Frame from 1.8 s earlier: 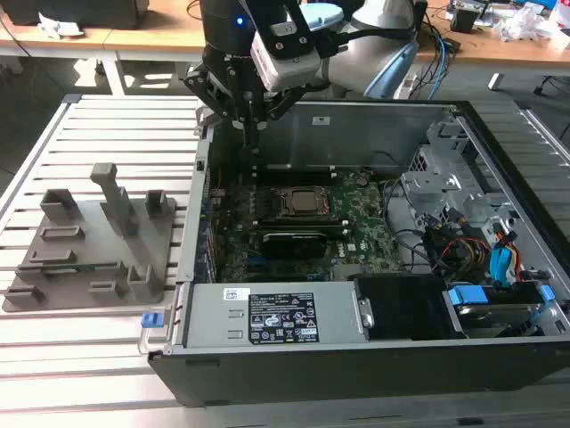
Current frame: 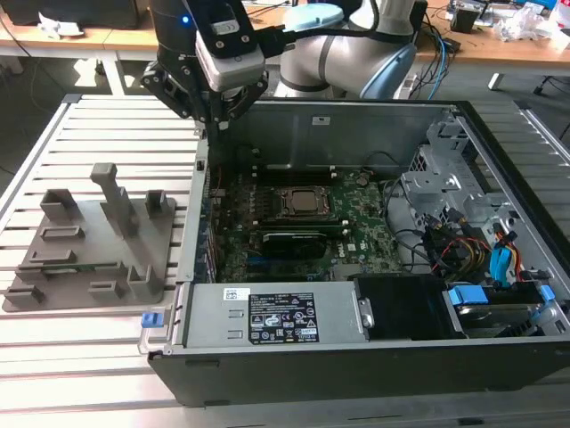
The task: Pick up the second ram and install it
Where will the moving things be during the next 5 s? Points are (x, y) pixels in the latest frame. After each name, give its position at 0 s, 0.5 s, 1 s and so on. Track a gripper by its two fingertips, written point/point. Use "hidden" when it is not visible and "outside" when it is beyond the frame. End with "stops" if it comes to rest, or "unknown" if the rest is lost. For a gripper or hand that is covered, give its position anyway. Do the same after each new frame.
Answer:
robot gripper: (214, 147)/(220, 146) (200, 147)/(207, 146) (186, 147)/(193, 146) (173, 147)/(181, 146) (162, 147)/(169, 146) (152, 147)/(159, 146) (144, 147)/(151, 146) (135, 147)/(142, 146) (127, 147)/(134, 146) (116, 147)/(124, 146) (104, 147)/(111, 146)

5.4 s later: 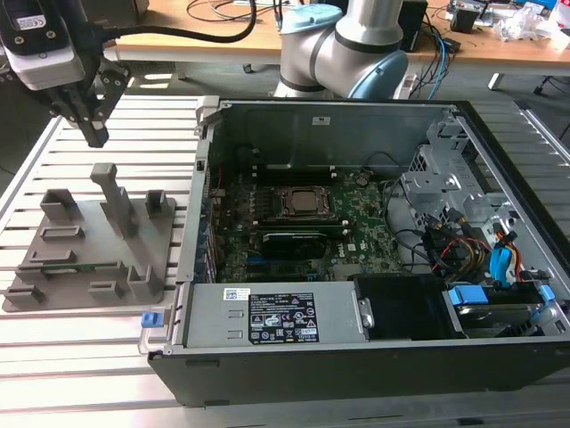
robot gripper: (93, 147)/(100, 146) (72, 147)/(79, 146) (61, 148)/(68, 148) (56, 151)/(63, 150) (48, 151)/(55, 150) (38, 152)/(45, 151) (29, 152)/(36, 151) (23, 152)/(30, 152) (16, 153)/(23, 152) (10, 154)/(17, 153) (10, 155)/(17, 154)

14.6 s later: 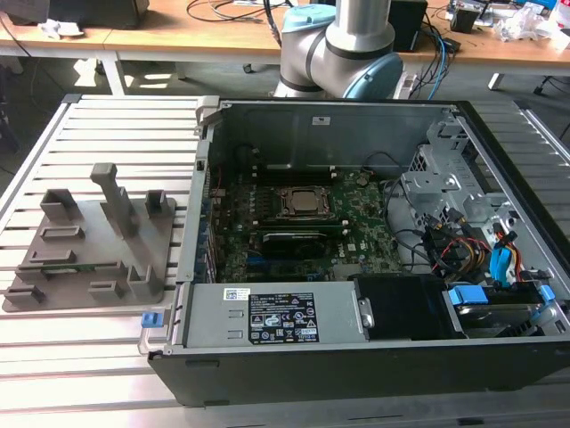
robot gripper: (13, 152)/(16, 147) (12, 153)/(15, 148) (11, 155)/(15, 150) (11, 157)/(14, 152) (10, 158)/(14, 153) (8, 160)/(13, 155) (7, 163)/(11, 157) (6, 163)/(12, 155) (6, 162)/(13, 152) (6, 162)/(15, 149) (5, 162)/(16, 146)

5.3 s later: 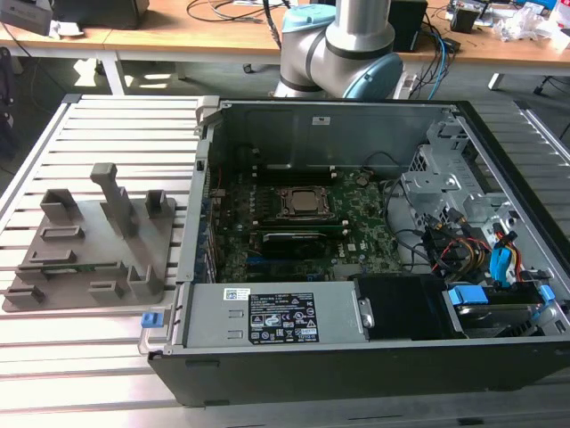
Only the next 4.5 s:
robot gripper: (5, 161)/(17, 144) (6, 164)/(18, 146) (6, 166)/(18, 147) (6, 168)/(19, 149) (7, 171)/(21, 151) (11, 174)/(24, 155) (14, 178)/(27, 159) (17, 181)/(29, 163) (19, 183)/(31, 166) (20, 184)/(32, 168)

